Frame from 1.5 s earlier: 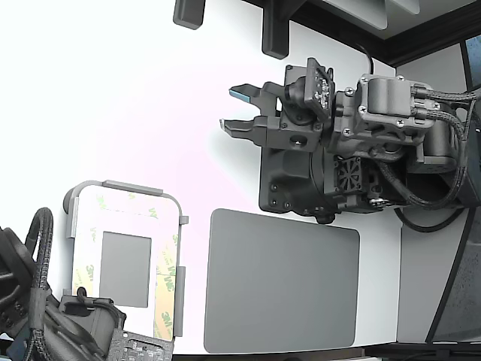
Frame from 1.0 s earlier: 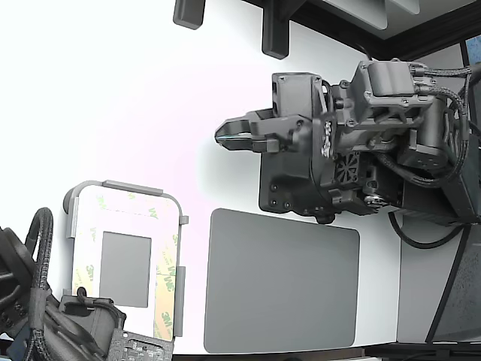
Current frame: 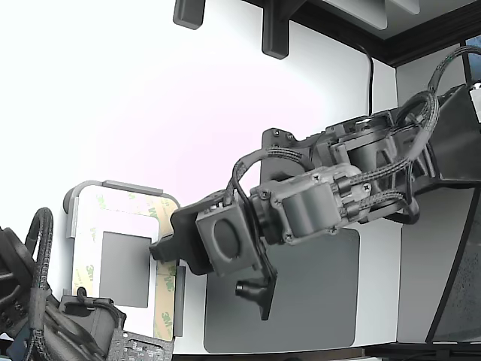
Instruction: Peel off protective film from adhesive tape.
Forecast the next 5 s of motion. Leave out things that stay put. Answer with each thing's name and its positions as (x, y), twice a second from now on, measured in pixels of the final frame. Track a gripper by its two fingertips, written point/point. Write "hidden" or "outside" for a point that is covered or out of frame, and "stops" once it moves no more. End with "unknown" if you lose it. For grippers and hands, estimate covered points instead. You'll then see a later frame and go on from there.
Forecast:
right gripper: (150, 248)/(155, 256) (143, 272)/(149, 279) (137, 295)/(142, 302) (132, 314)/(138, 320) (133, 316)/(139, 322) (134, 318)/(140, 324) (134, 320)/(140, 326) (135, 321)/(141, 326) stops

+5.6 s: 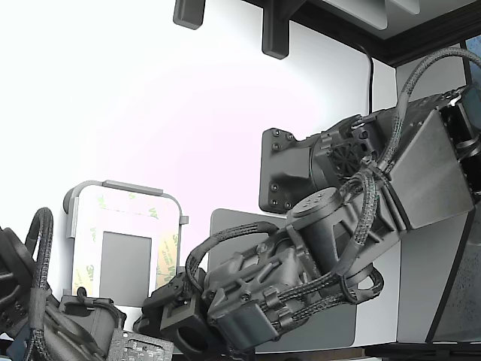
right gripper: (133, 326)/(139, 330) (134, 323)/(140, 329) (138, 324)/(144, 329) (141, 325)/(146, 329) (139, 326)/(145, 330) (135, 325)/(141, 330) (136, 325)/(142, 329) (137, 324)/(143, 328) (139, 323)/(145, 328) (142, 325)/(148, 329) (145, 324)/(151, 329)

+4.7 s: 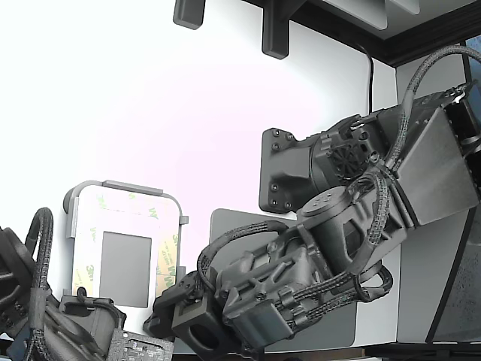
right gripper: (144, 325)/(149, 329) (147, 323)/(152, 328) (147, 323)/(152, 327) (143, 319)/(149, 325) (140, 316)/(147, 323) (146, 303)/(151, 311) (165, 275)/(168, 285) (184, 246)/(184, 259) (212, 180)/(206, 200) (255, 56)/(240, 92) (241, 78)/(229, 111)

